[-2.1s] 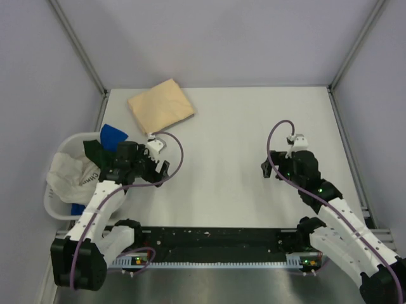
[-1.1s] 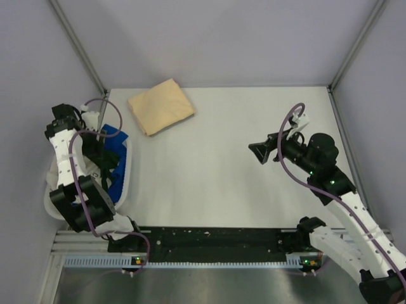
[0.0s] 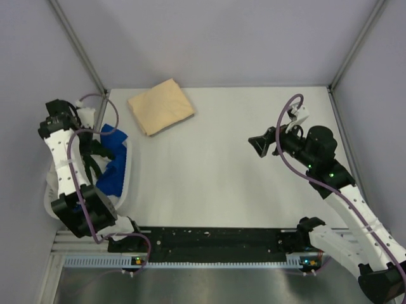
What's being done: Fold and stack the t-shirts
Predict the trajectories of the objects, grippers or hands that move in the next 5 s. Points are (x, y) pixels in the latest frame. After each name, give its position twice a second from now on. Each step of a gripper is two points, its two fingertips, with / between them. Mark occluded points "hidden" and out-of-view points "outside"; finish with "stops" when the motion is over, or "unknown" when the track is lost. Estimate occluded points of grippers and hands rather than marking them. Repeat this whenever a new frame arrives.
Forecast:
white and green t-shirt: (80, 167) (120, 147) (163, 147) (177, 154) (188, 152) (203, 148) (190, 143) (171, 133) (221, 148) (230, 157) (230, 157)
blue t-shirt: (103, 170) (106, 169) (108, 171) (110, 171) (111, 171) stops
white laundry basket: (88, 176) (89, 176) (92, 175) (94, 174) (95, 175) stops
robot's left gripper: (87, 154)/(87, 154) (116, 70)/(116, 70) (212, 124)/(212, 124) (207, 121)/(207, 121) (191, 106)/(202, 130) (159, 154)/(165, 175) (145, 132)/(145, 132) (127, 105)/(127, 105) (205, 125)/(206, 130) (203, 130)/(209, 144) (210, 190)/(207, 209)
robot's right gripper: (250, 138)/(268, 130) (248, 137)/(266, 129) (243, 144)/(256, 131) (211, 154)/(220, 141) (213, 138)/(213, 138) (224, 137)/(224, 137) (221, 130)/(221, 129) (218, 117)/(218, 116) (270, 119)/(271, 119) (289, 138)/(301, 143) (278, 162)/(289, 165)

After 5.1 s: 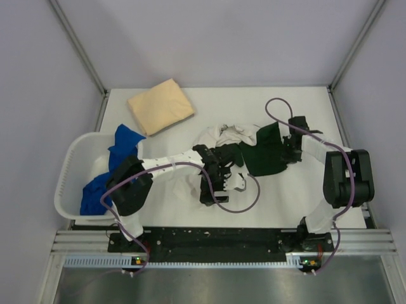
white and green t-shirt: (230, 157) (234, 154) (261, 141) (264, 156) (244, 177) (236, 178) (235, 179) (238, 178) (248, 171) (272, 123) (263, 133)
robot's left gripper: (211, 187)/(209, 206) (205, 194)/(205, 194) (189, 126)/(189, 126) (150, 102)/(150, 102) (175, 107)/(185, 122) (224, 194)/(219, 209) (224, 217)/(219, 228) (220, 222)/(220, 222) (215, 155)/(215, 155) (151, 66)/(151, 66) (122, 64)/(122, 64)
robot's right gripper: (283, 163)/(284, 163) (290, 140)/(291, 140) (341, 81)/(342, 81) outside (307, 101)/(307, 101) (301, 107)/(301, 107) (300, 109)/(301, 109) (301, 110)/(301, 110) (326, 94)/(327, 94) outside outside

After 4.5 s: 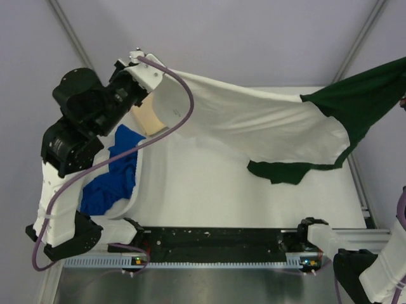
white and green t-shirt: (273, 120) (262, 133) (252, 150) (243, 164) (242, 168) (242, 169) (242, 169) (242, 168) (241, 164) (239, 144) (257, 133)
robot's left gripper: (149, 65)/(149, 65) (123, 63)/(123, 63) (183, 73)/(183, 73) (193, 107)/(193, 107) (185, 122)/(185, 122) (182, 135)/(183, 145) (180, 135)/(182, 144) (183, 147)/(184, 148) (175, 113)/(175, 113) (160, 87)/(160, 87) (130, 78)/(130, 78)
robot's right gripper: outside outside (335, 39)/(336, 39) (309, 116)/(310, 116) (320, 129)/(321, 129) (309, 141)/(309, 141) (309, 139)/(309, 140) (308, 139)/(309, 140) (320, 123)/(320, 123) (339, 103)/(339, 104) outside

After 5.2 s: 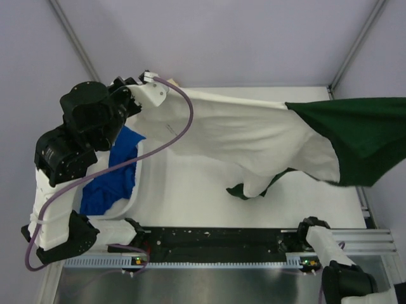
white and green t-shirt: (271, 134) (255, 155) (245, 165) (236, 174) stops
robot's left gripper: (123, 83)/(123, 83) (158, 85)/(158, 85) (179, 111)/(179, 111) (173, 132)/(173, 132) (172, 131)/(173, 140) (246, 138)/(245, 149) (279, 168)/(278, 179) (287, 166)/(287, 177) (284, 166)/(282, 174) (284, 171)/(283, 177) (285, 174)/(285, 174)
robot's right gripper: outside (376, 45)/(377, 46) (318, 102)/(318, 103) (312, 136)/(312, 136) (305, 149)/(305, 149) (302, 150)/(302, 150) stops

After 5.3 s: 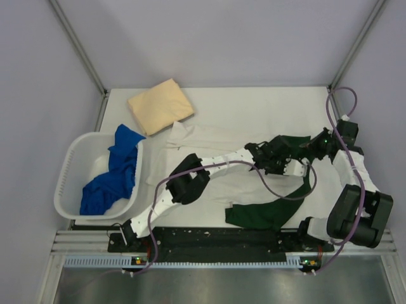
white and green t-shirt: (235, 174) (235, 174) (235, 176) (235, 176) (236, 174) (240, 167) (244, 160) (244, 160) (244, 160) (244, 160) (245, 156)
robot's left gripper: (279, 170)/(279, 170) (264, 158)/(264, 158) (250, 174)/(250, 174) (245, 178)/(245, 178) (243, 168)/(241, 174) (187, 124)/(190, 128) (178, 129)/(180, 134) (174, 133)/(178, 138) (176, 190)/(176, 199) (175, 188)/(175, 189) (175, 173)/(175, 173)
robot's right gripper: (302, 147)/(302, 147) (297, 169)/(298, 169) (284, 191)/(284, 192) (285, 189)/(291, 195) (302, 151)/(309, 157) (304, 145)/(308, 147) (306, 125)/(311, 128) (304, 132)/(322, 143) (295, 170)/(309, 186) (294, 197)/(302, 207) (299, 189)/(300, 190)

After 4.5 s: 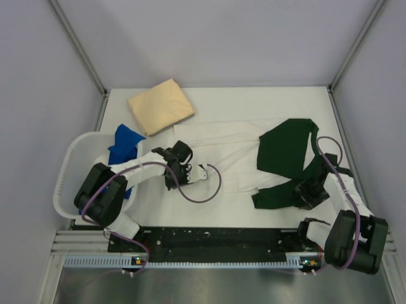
white and green t-shirt: (244, 160) (245, 155) (245, 148) (245, 147) stops
robot's left gripper: (175, 188)/(175, 188) (175, 172)/(175, 172) (176, 159)/(176, 159) (178, 156)/(178, 156) (178, 156)/(178, 156) (178, 158)/(178, 158) (178, 158)/(178, 158) (178, 150)/(178, 150) (176, 150)/(176, 150) (176, 144)/(176, 144) (173, 137)/(178, 143)
robot's right gripper: (294, 199)/(300, 207) (300, 187)/(300, 188) (300, 156)/(300, 156) (301, 147)/(305, 150) (292, 167)/(297, 171) (290, 162)/(294, 166) (292, 164)/(292, 164) (305, 132)/(305, 133) (310, 121)/(310, 121) (312, 123)/(312, 123) (306, 127)/(306, 127)

